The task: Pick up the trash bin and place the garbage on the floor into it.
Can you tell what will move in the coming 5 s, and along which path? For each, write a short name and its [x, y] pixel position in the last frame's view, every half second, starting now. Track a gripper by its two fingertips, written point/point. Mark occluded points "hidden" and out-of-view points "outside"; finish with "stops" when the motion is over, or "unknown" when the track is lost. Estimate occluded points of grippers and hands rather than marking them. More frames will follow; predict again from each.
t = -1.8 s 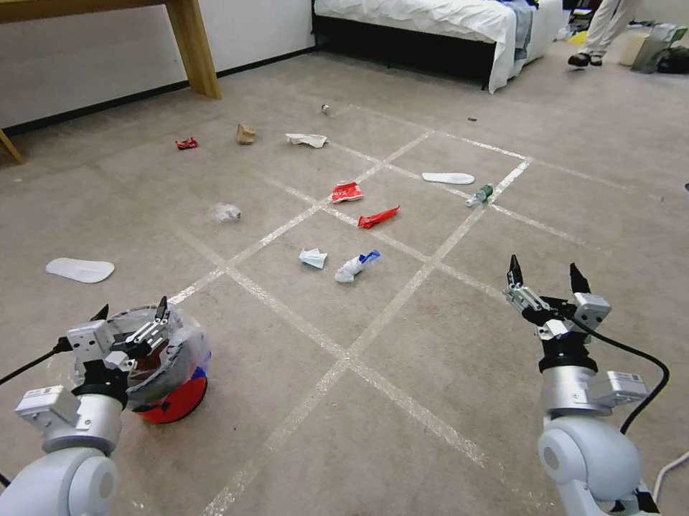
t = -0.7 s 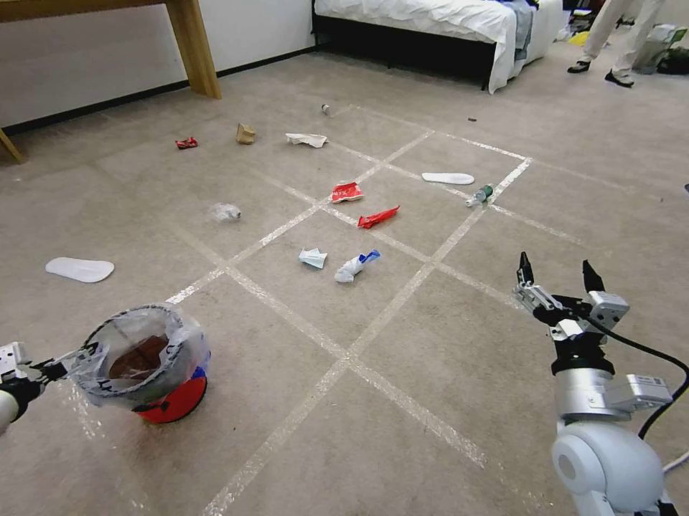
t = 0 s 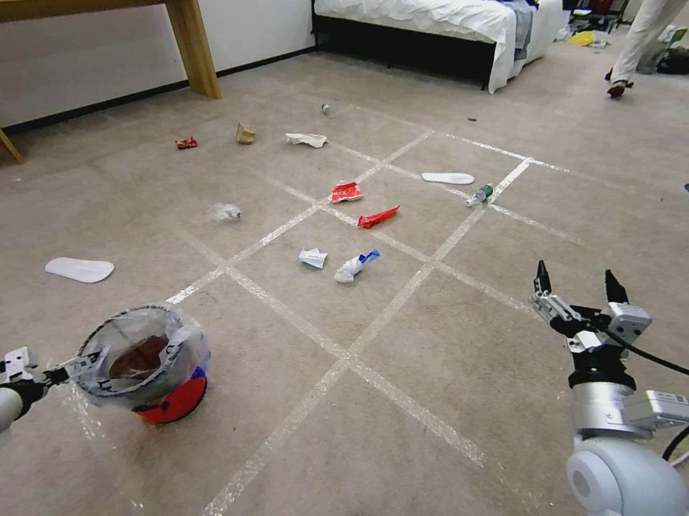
trash bin with plastic liner: [146, 362] [146, 362] [149, 363] [142, 367] [136, 370] [142, 352] [162, 372] [158, 371] [152, 362] [148, 360] [145, 362]
white and blue plastic bag: [356, 267] [356, 267] [356, 267] [356, 267] [356, 267] [356, 267] [356, 267] [356, 269] [356, 288] [357, 316] [358, 346]
light blue face mask: [313, 258] [313, 258] [313, 258] [313, 258] [313, 258] [313, 258] [313, 258] [313, 261] [311, 278] [309, 304] [307, 331]
long red wrapper: [378, 218] [378, 218] [378, 218] [378, 218] [378, 218] [378, 218] [378, 218] [378, 220] [380, 233] [382, 252] [385, 273]
robot's left gripper: [51, 372]/[94, 354] [73, 373]/[111, 355] [91, 371]/[112, 363] [101, 371]/[102, 370] [98, 368]/[98, 368] [86, 348]/[87, 348] [116, 366]/[117, 366] [103, 365]/[104, 364] [99, 358]/[100, 358] [94, 357]/[95, 357] [91, 359]/[91, 358]
robot's right gripper: [608, 273]/[542, 263] [629, 277]/[558, 265] [631, 276]/[561, 264] [626, 276]/[558, 263] [621, 275]/[554, 262] [611, 264]/[546, 252] [587, 249]/[522, 245] [588, 242]/[523, 241] [582, 241]/[518, 240] stops

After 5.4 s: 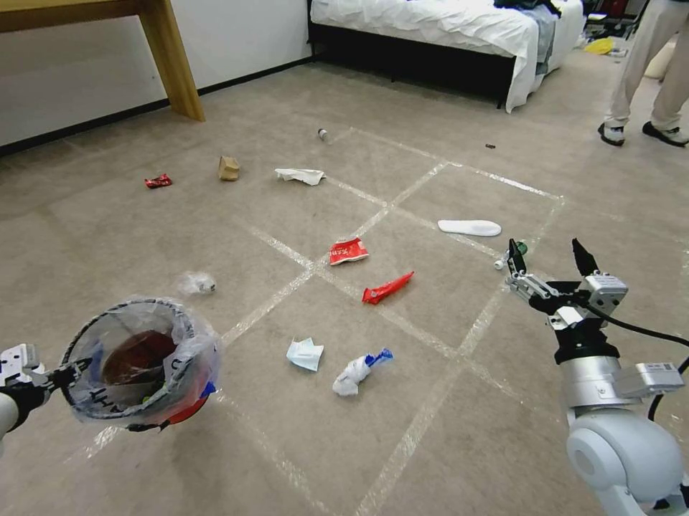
trash bin with plastic liner: [142, 363] [144, 366] [141, 372] [136, 378] [131, 385] [134, 383] [137, 382] [142, 377] [149, 370] [155, 364] [153, 359]
white and blue plastic bag: [360, 372] [360, 380] [361, 382] [361, 382] [361, 382] [361, 382] [361, 384] [324, 337] [261, 257] [197, 213] [148, 298]
robot's left gripper: [89, 361]/[90, 361] [89, 364]/[90, 363] [87, 369]/[88, 368] [76, 384]/[77, 384] [76, 387]/[77, 387] [79, 384]/[80, 384] [82, 384]/[82, 383] [84, 383]/[85, 383] [91, 374]/[92, 373] [99, 362]/[100, 361] [101, 357]/[102, 356]
robot's right gripper: [578, 243]/[515, 242] [544, 265]/[492, 256] [425, 360]/[389, 342] [389, 392]/[355, 375] [380, 389]/[348, 374] [376, 389]/[344, 374] [368, 389]/[351, 382] [363, 385]/[362, 385] [328, 265]/[328, 264] [162, 217]/[162, 217] [144, 315]/[144, 315]

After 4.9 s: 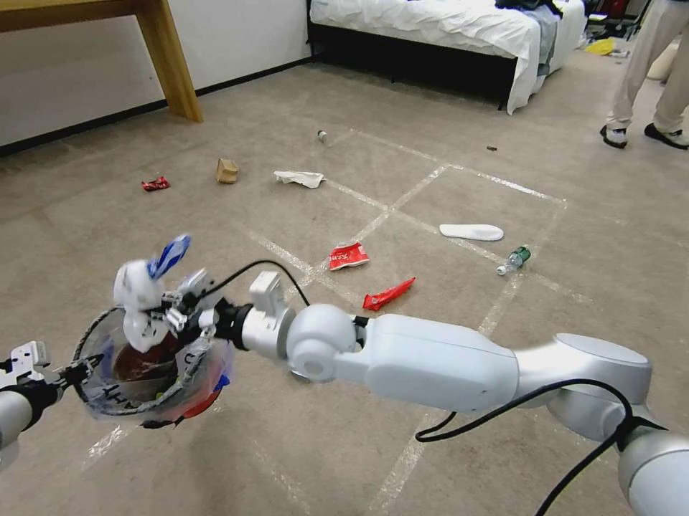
trash bin with plastic liner: [153, 360] [155, 356] [156, 357] [156, 358] [152, 358] [147, 357] [144, 361] [142, 365] stops
white and blue plastic bag: [148, 292] [151, 319] [139, 354] [141, 375] [154, 376] [147, 377] [145, 381] [143, 384] stops
light blue face mask: [305, 363] hidden hidden hidden [305, 363] [305, 363] [305, 363] [304, 371] [304, 382] stops
long red wrapper: [389, 296] [389, 296] [389, 296] [389, 296] [389, 296] [389, 296] [389, 296] [389, 301] [391, 309] stops
robot's left gripper: [100, 357]/[101, 357] [105, 356]/[106, 356] [106, 359]/[107, 359] [106, 358]/[106, 358] [97, 360]/[98, 359] [93, 360]/[94, 360] [87, 361]/[88, 361] [85, 368]/[86, 367] stops
robot's right gripper: [144, 303]/[144, 303] [151, 331]/[150, 333] [166, 321]/[142, 346] [171, 299]/[126, 341] [233, 170]/[177, 183] [455, 152]/[407, 152] [509, 197]/[457, 197] [532, 223]/[477, 222] [520, 224]/[466, 224] [509, 222]/[456, 222] [401, 265]/[358, 273]

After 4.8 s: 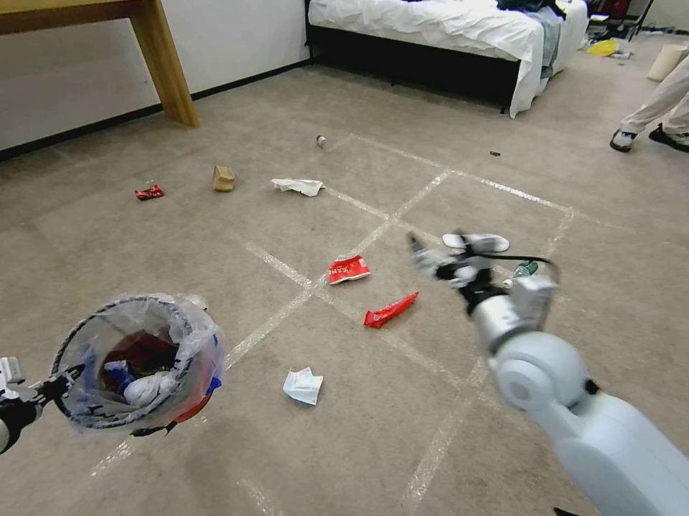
trash bin with plastic liner: [139, 363] [135, 367] [127, 377] [125, 387] [129, 389] [129, 390] [129, 392] [132, 392] [136, 385] [136, 375] [136, 370]
white and blue plastic bag: [140, 384] [138, 387] [131, 398] [129, 406] [133, 407] [134, 408] [133, 410] [135, 411] [139, 403] [139, 393] [141, 390]
light blue face mask: [304, 385] [304, 385] [304, 385] [304, 385] [304, 385] [304, 385] [304, 385] [303, 384] [251, 300] [139, 275] [110, 330]
robot's left gripper: [81, 368]/[82, 368] [77, 374]/[78, 374] [68, 387]/[69, 386] [66, 395]/[67, 394] [69, 395]/[70, 395] [71, 396]/[72, 396] [70, 399]/[71, 398] [73, 399]/[74, 398] [77, 390]/[78, 389] [77, 379]/[78, 378] [81, 375]/[82, 375]
robot's right gripper: [462, 230]/[415, 231] [352, 327]/[316, 347] [320, 362]/[291, 390] [325, 372]/[300, 402] [327, 379]/[304, 408] [311, 378]/[289, 404] [303, 381]/[291, 395] [299, 386]/[299, 386] [253, 299]/[253, 299] [124, 274]/[124, 274] [118, 352]/[118, 352]

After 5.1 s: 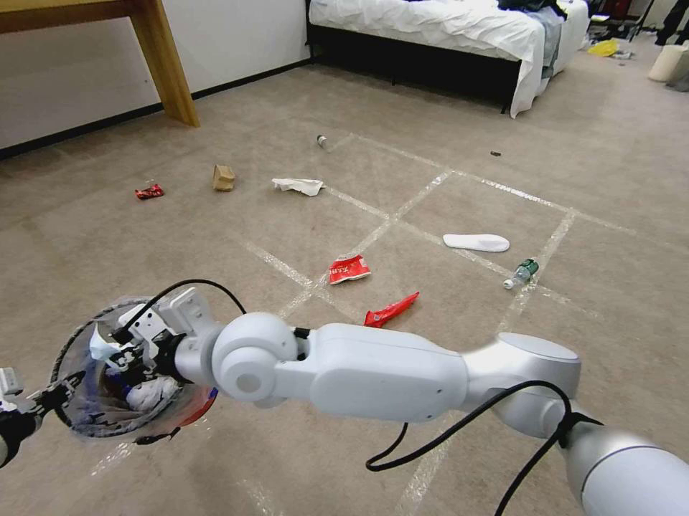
trash bin with plastic liner: [137, 369] [144, 369] [146, 369] [143, 369] [140, 369] [138, 373] [143, 375] [151, 376] [159, 376] stops
white and blue plastic bag: [142, 390] [146, 393] [147, 392] [145, 389] [142, 386] [140, 388] [144, 389] [152, 389] [160, 389] stops
light blue face mask: [109, 344] [104, 351] [115, 358] [125, 376] [135, 393] [136, 401] [140, 404] [148, 404] [155, 405] stops
long red wrapper: [391, 311] [391, 311] [391, 311] [391, 311] [391, 311] [391, 311] [391, 311] [391, 311] [391, 311] [393, 321] [397, 355]
robot's left gripper: [81, 375]/[82, 374] [90, 374]/[91, 374] [90, 376]/[91, 376] [88, 377]/[89, 376] [81, 376]/[82, 375] [81, 379]/[82, 379] [76, 379]/[77, 379] [94, 376]/[95, 375] [103, 377]/[104, 377] [100, 379]/[101, 379] [97, 381]/[98, 380]
robot's right gripper: [117, 354]/[117, 354] [110, 359]/[110, 360] [128, 348]/[108, 363] [136, 307]/[81, 341] [221, 156]/[162, 160] [436, 109]/[388, 103] [619, 168]/[548, 166] [612, 208]/[539, 204] [595, 238]/[526, 234] [578, 244]/[512, 241] [575, 241]/[509, 239]

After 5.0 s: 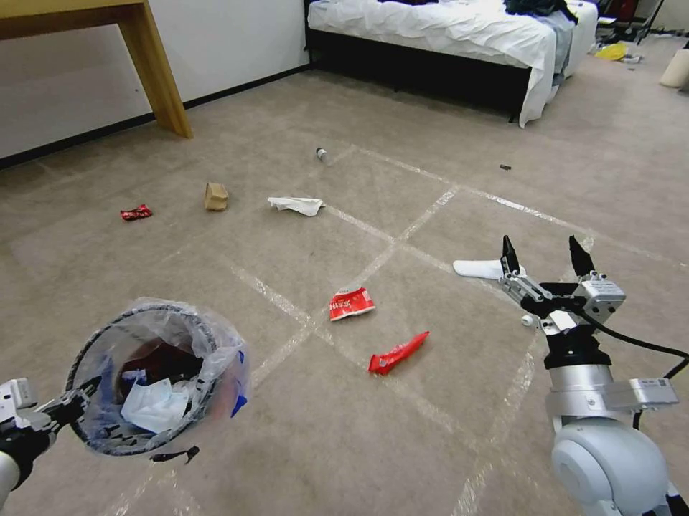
trash bin with plastic liner: [157, 377] [154, 381] [155, 381] [154, 384] [151, 386] [154, 389] [151, 399] [147, 402] [146, 401] [146, 399] [152, 394]
white and blue plastic bag: [158, 390] [155, 392] [156, 392] [154, 396] [152, 399] [156, 402] [152, 413] [149, 416] [149, 415] [149, 413] [154, 407]
light blue face mask: [154, 406] [151, 409] [152, 409] [150, 412] [149, 414] [154, 416] [151, 426] [148, 428] [148, 427] [148, 425] [152, 420]
long red wrapper: [397, 355] [404, 385] [405, 386] [405, 386] [405, 386] [405, 386] [405, 386] [405, 386] [404, 385] [403, 383] [377, 346]
robot's left gripper: [97, 381]/[98, 380] [95, 384]/[96, 384] [96, 383]/[97, 383] [93, 388]/[94, 387] [91, 390]/[92, 390] [97, 394]/[98, 394] [91, 410]/[92, 409] [87, 413]/[88, 412] [87, 411]/[88, 410] [87, 409]/[88, 409] [88, 405]/[89, 405]
robot's right gripper: [575, 241]/[509, 239] [563, 241]/[499, 240] [559, 239]/[497, 238] [513, 272]/[463, 264] [476, 316]/[435, 330] [440, 331]/[428, 371] [394, 354]/[398, 392] [402, 354]/[408, 390] [406, 370]/[411, 402] [404, 377]/[405, 389] [391, 366]/[391, 366]

